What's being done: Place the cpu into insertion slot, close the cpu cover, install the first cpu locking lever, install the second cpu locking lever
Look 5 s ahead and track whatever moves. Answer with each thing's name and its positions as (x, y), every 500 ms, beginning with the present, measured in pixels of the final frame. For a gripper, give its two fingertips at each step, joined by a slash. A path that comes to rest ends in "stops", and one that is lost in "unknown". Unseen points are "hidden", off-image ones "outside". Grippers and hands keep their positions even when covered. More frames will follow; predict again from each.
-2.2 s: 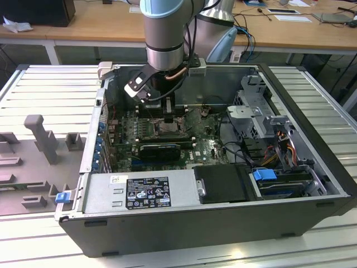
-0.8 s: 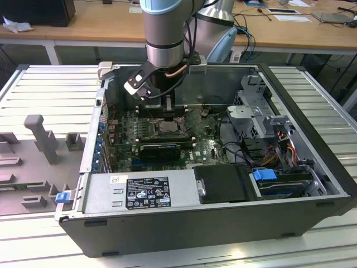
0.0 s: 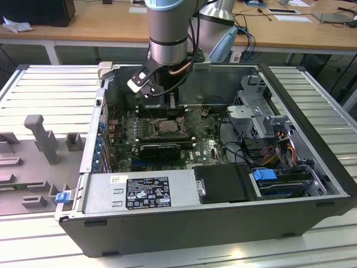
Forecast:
gripper: (172, 120)/(172, 120) (173, 119)/(173, 119) (173, 118)/(173, 118) (174, 116)/(174, 116) (176, 116)/(176, 116) (176, 116)/(176, 115) (177, 115)/(177, 115) (178, 114)/(178, 114) (181, 114)/(181, 114) stops

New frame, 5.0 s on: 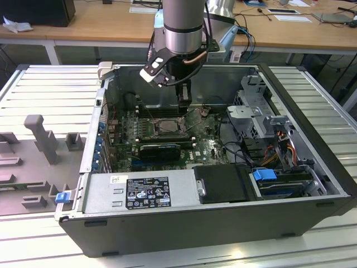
gripper: (182, 113)/(182, 113) (185, 113)/(185, 112) (186, 111)/(186, 111) (194, 112)/(194, 111) (198, 112)/(198, 112) (202, 113)/(202, 113) (206, 113)/(206, 113) (207, 115)/(207, 115) (205, 116)/(205, 115) (203, 116)/(203, 115) (202, 116)/(202, 115)

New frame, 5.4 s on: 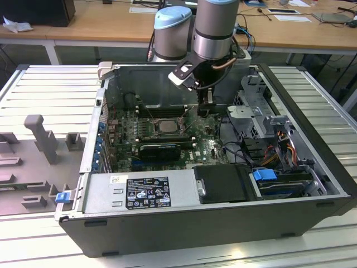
metal CPU socket cover: (189, 118) (187, 118) (185, 117) (183, 117) (183, 117) (180, 119) (175, 122) (170, 125) stops
gripper: (202, 116)/(201, 116) (198, 116)/(198, 116) (195, 116)/(195, 116) (193, 116)/(193, 116) (192, 116)/(192, 116) (190, 116)/(190, 116) (186, 116)/(186, 116) (183, 118)/(183, 118) (179, 120)/(179, 120) (175, 120)/(175, 120) (173, 120)/(173, 120)

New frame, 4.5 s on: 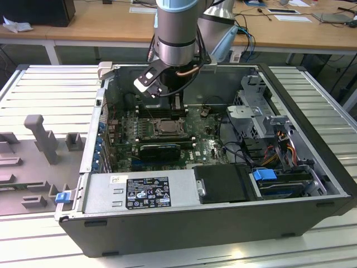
gripper: (175, 120)/(175, 120) (173, 120)/(173, 120) (171, 120)/(171, 120) (169, 120)/(169, 120) (169, 119)/(169, 119) (169, 117)/(169, 117) (169, 116)/(169, 116) (169, 114)/(169, 114) (169, 113)/(169, 113) (169, 112)/(169, 111) (169, 109)/(169, 109)

